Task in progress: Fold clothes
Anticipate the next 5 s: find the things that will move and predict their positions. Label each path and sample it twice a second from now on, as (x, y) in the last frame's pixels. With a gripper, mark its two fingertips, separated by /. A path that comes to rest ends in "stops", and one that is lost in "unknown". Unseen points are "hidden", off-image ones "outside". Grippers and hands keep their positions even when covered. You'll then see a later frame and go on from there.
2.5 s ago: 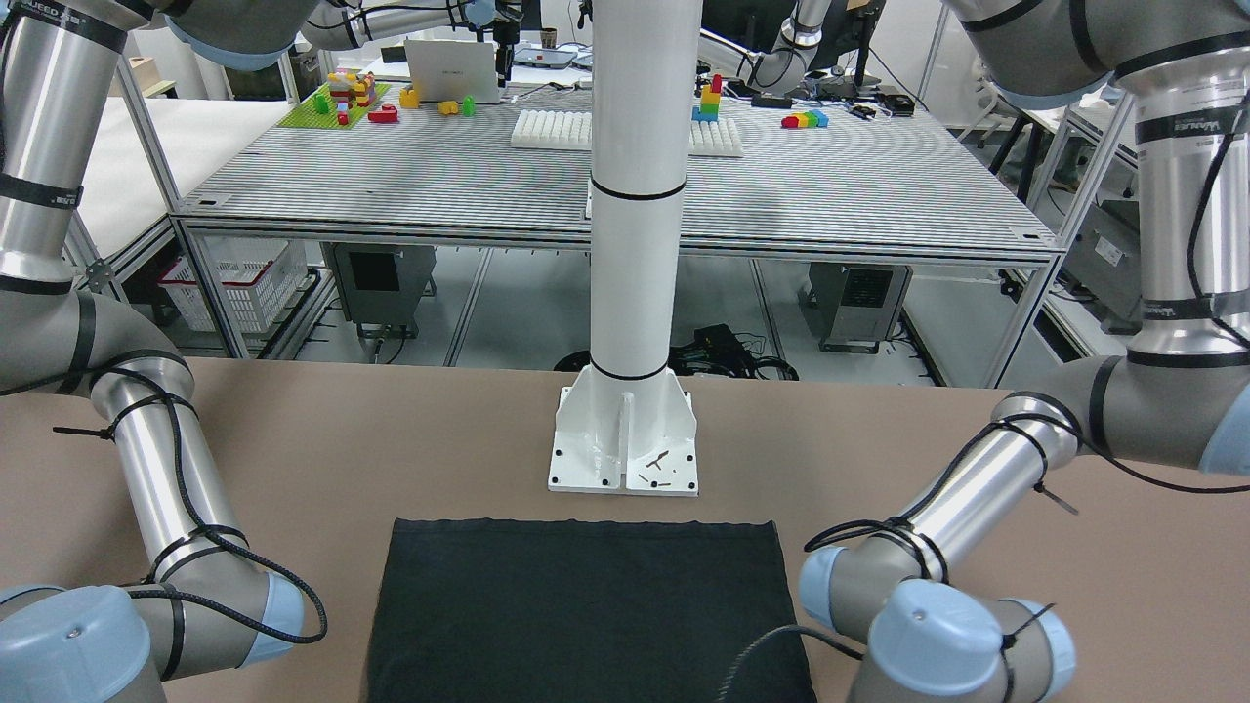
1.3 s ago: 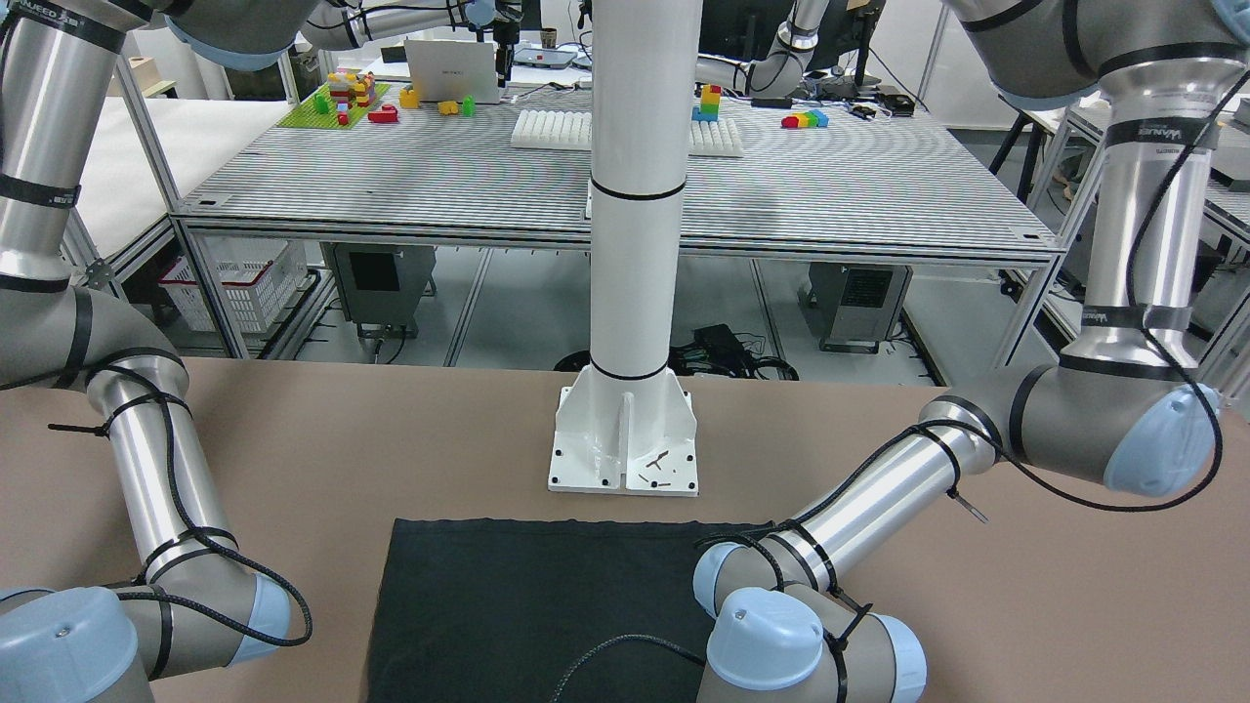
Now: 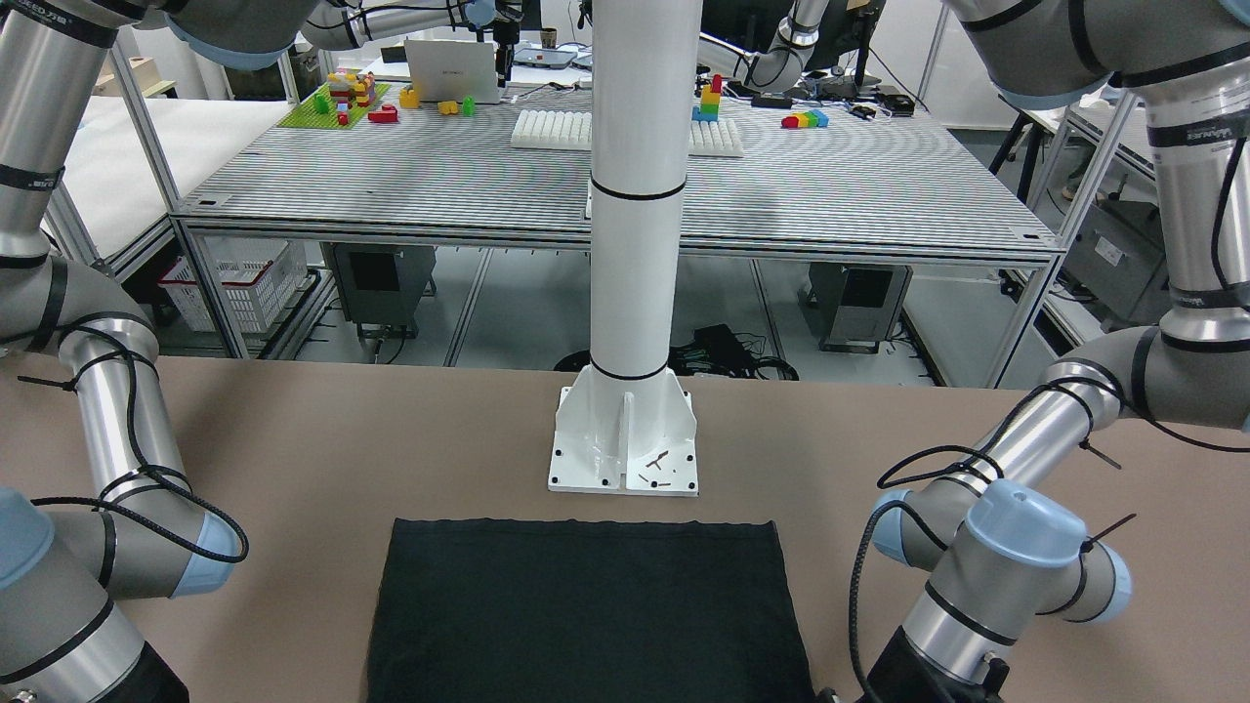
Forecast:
left gripper: outside (277, 687)/(203, 701) (274, 610)/(208, 633) (330, 568)/(269, 590) (395, 535)/(339, 555) (425, 520)/(381, 536) (419, 524)/(393, 535) (413, 529)/(405, 533) (409, 534)/(403, 537) (406, 538)/(400, 542) (399, 544)/(394, 548)
right gripper: outside (861, 701)/(934, 701) (830, 656)/(895, 675) (824, 622)/(887, 643) (823, 592)/(886, 611) (823, 576)/(886, 596) (824, 577)/(888, 598) (826, 578)/(890, 599) (801, 564)/(864, 586) (774, 549)/(833, 570) (749, 531)/(806, 551)

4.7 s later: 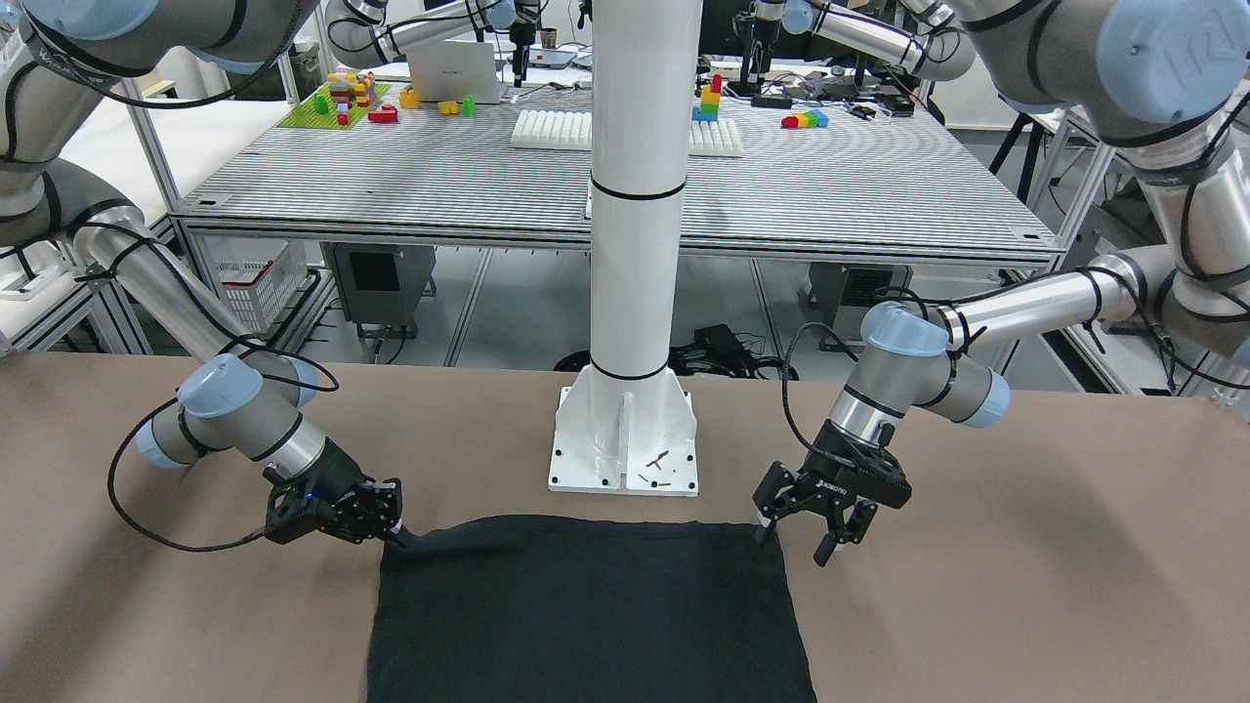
black T-shirt: (590, 613) (590, 615) (590, 615) (590, 615) (590, 615) (590, 615) (590, 615) (588, 617) (588, 607) (588, 587) (585, 575)
left gripper: (404, 541)/(398, 545) (395, 546)/(389, 550) (391, 549)/(385, 553) (391, 549)/(385, 553) (391, 549)/(385, 553) (391, 549)/(385, 553) (391, 549)/(385, 553) (389, 549)/(383, 553) (392, 523)/(387, 527) (402, 478)/(396, 482) (404, 458)/(399, 463)
right gripper: (760, 541)/(818, 562) (739, 522)/(794, 539) (730, 517)/(783, 533) (730, 523)/(783, 539) (732, 526)/(779, 540) (733, 527)/(773, 538) (735, 527)/(766, 536) (737, 523)/(750, 527) (731, 494)/(737, 497) (729, 443)/(733, 448) (744, 433)/(748, 439)

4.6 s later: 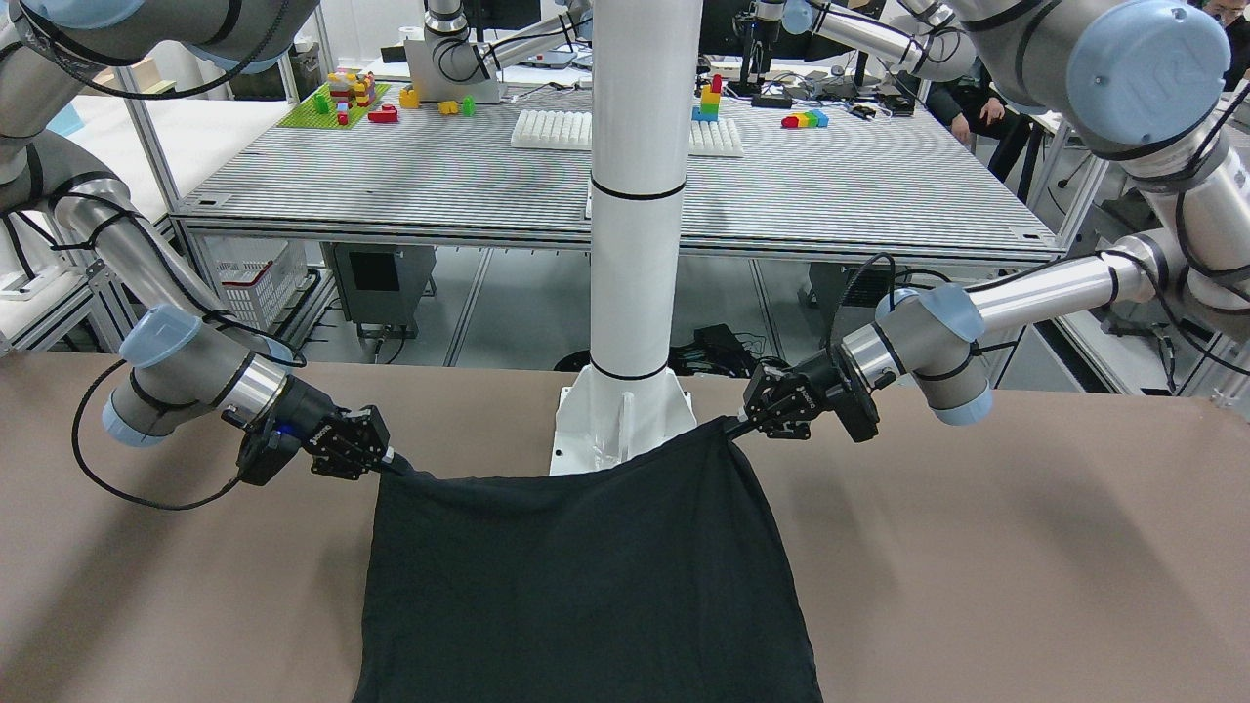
black T-shirt: (588, 582) (585, 572) (581, 562) (580, 578) (580, 610) (580, 641) (593, 651) (606, 661) stops
left gripper: (404, 467)/(398, 471) (403, 455)/(399, 460) (403, 444)/(400, 449) (389, 489)/(385, 495) (367, 567)/(361, 574) (346, 645)/(338, 653) (348, 672)/(340, 676) (351, 700)/(342, 700) outside outside outside
right gripper: (728, 430)/(732, 435) (750, 435)/(753, 440) (771, 440)/(774, 445) (789, 484)/(792, 490) (804, 552)/(808, 558) (819, 620)/(825, 626) (853, 659)/(860, 662) (887, 698)/(894, 699) outside outside outside

